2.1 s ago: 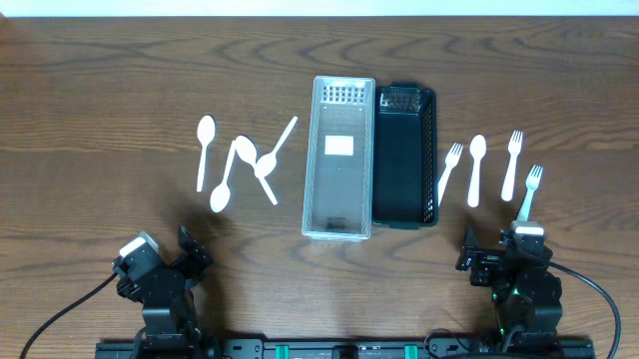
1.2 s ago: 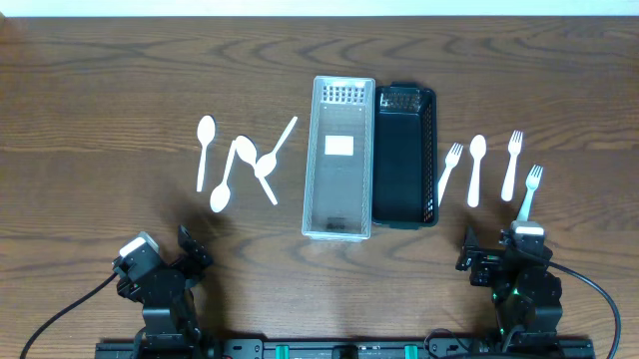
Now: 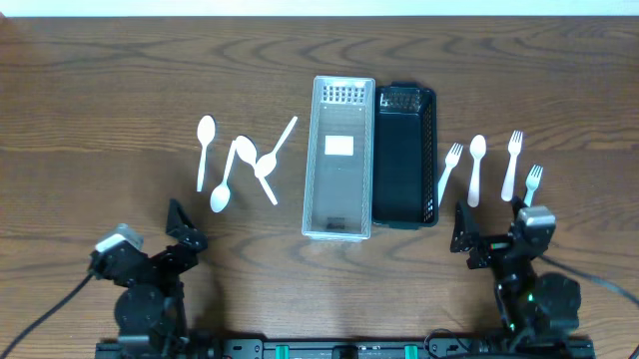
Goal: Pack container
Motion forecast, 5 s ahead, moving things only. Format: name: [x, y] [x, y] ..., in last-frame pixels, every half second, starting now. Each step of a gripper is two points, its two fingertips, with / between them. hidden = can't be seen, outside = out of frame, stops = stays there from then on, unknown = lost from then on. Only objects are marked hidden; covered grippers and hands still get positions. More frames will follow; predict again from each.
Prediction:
pale green plastic fork: [528, 199] [528, 199] [528, 199] [528, 199] [529, 200] [526, 198] [444, 138] [391, 164] stops
white plastic fork: [512, 166] [512, 166] [512, 166] [512, 166] [512, 166] [512, 166] [512, 166] [512, 166] [512, 166] [511, 163] [497, 127]
robot's left gripper: [127, 226]/[174, 201] [118, 190]/[173, 164] [145, 181]/[197, 166] [151, 186]/[202, 173] stops
robot's right gripper: [461, 203]/[512, 200] [471, 154]/[524, 161] [498, 160]/[539, 176] [522, 177]/[549, 192] [521, 194]/[539, 206] [535, 191]/[536, 192] [439, 136]/[440, 136] [387, 147]/[414, 147] [512, 123]/[544, 137] [498, 163]/[523, 173] [511, 170]/[514, 171]

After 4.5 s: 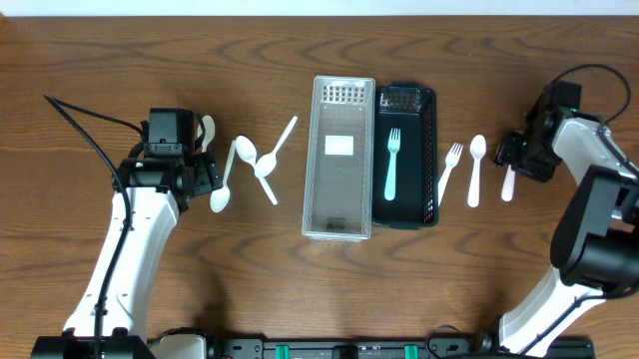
white plastic fork: [512, 166] [498, 130] [471, 108] [388, 146] [383, 150] stops
wide-handled white spoon: [476, 170] [476, 170] [476, 170] [476, 170] [476, 170] [476, 170] [478, 171] [482, 149] [419, 139] [400, 150] [397, 162]
robot's right gripper: [499, 161]/[524, 172] [510, 171]/[513, 172] [454, 103]/[458, 104] [384, 140]/[404, 140] [485, 122]/[511, 131] [480, 154]/[504, 162] [477, 165]/[490, 169] [484, 164]/[488, 165] [414, 130]/[417, 130] [411, 127]/[439, 129] [461, 139]/[486, 149]

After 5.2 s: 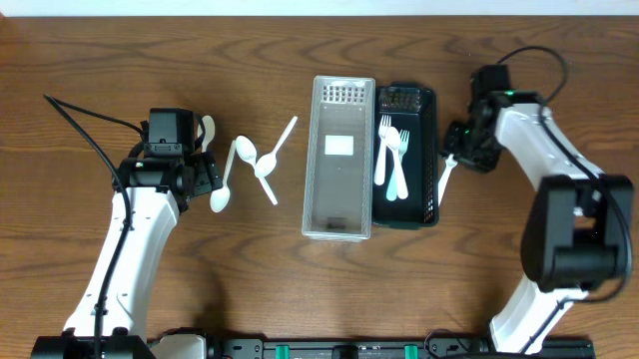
white plastic fork: [448, 174] [442, 176] [466, 149] [424, 149] [382, 149] stops
white plastic spoon: [204, 149] [204, 149] [204, 149] [204, 149] [204, 149] [204, 149] [204, 149] [204, 149] [204, 155] [234, 122] [304, 136]
robot's left gripper: [151, 186]/[202, 173] [151, 186]/[202, 173] [151, 186]/[202, 173] [153, 182]/[203, 169] [181, 198]/[228, 185] [178, 159]/[228, 156] [176, 150]/[219, 151] [193, 155]/[214, 158] [203, 157]/[204, 157] [224, 114]/[225, 114] [314, 138]/[315, 139]
robot's right gripper: [444, 157]/[465, 166] [442, 173]/[447, 175] [466, 139]/[469, 141] [411, 131]/[414, 131] [420, 125]/[460, 130] [516, 128]/[559, 154] [514, 131]/[557, 157] [515, 135]/[555, 160] stops

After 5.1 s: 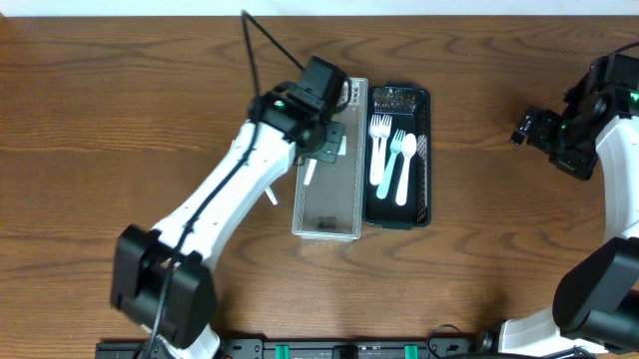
white plastic spoon: [318, 143] [342, 164] [343, 164] [343, 164] [343, 164] [343, 164] [343, 164] [347, 164] stops
white plastic spoon: hidden hidden [225, 181] [225, 181] [223, 184] [222, 177] [261, 147] [329, 153] [334, 164] stops
robot's left gripper: [320, 140]/[323, 141] [284, 139]/[312, 145] [218, 152]/[245, 149] [204, 167]/[223, 169] [211, 183]/[232, 186] [221, 194]/[222, 194] [257, 111]/[258, 111] [325, 141]/[341, 145] [251, 123]/[279, 124] [230, 153]/[252, 144] [234, 165]/[254, 155]

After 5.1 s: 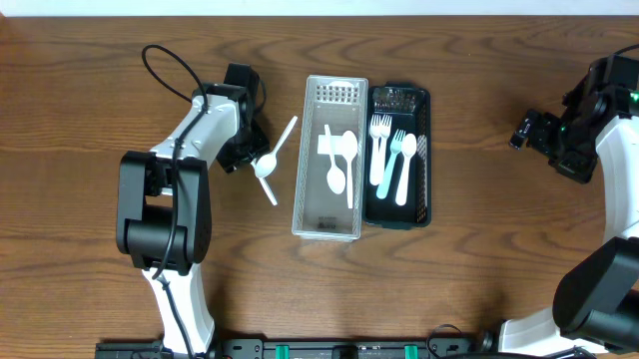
white plastic spoon: [256, 167] [255, 171] [254, 175] [271, 179] [316, 179] [342, 178] stops
white plastic spoon: [275, 151] [276, 152] [278, 153] [279, 154] hidden [279, 154] [279, 154] [278, 154] [277, 156] [275, 151] [280, 128]
robot's left gripper: [235, 166]/[254, 156] [238, 172]/[258, 164] [247, 172]/[253, 169] [250, 162]/[251, 162] [322, 128]/[323, 128] [279, 135]/[305, 143] [245, 134]/[268, 143] [259, 145]/[280, 154] [271, 148]/[292, 158] [276, 158]/[277, 159] [274, 108]/[275, 109]

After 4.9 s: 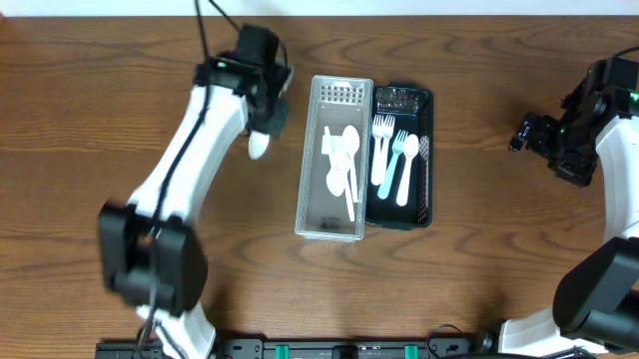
white plastic spoon: [268, 124] [327, 145] [322, 162] stops
robot's left gripper: [267, 122]/[268, 123] [326, 133]/[328, 134] [300, 123]/[330, 128] [139, 124]/[214, 120] [23, 272]/[111, 257] [20, 288]/[108, 274] [23, 288]/[110, 273] [60, 252]/[131, 228] [131, 218]/[185, 197] [130, 228]/[181, 204] [135, 230]/[183, 206]
robot's right gripper: [512, 146]/[555, 172] [512, 145]/[556, 171] [493, 120]/[537, 140] [448, 83]/[498, 85] [537, 85]/[621, 76] [532, 153]/[614, 144] [506, 229]/[577, 223] [504, 245]/[573, 239] stops

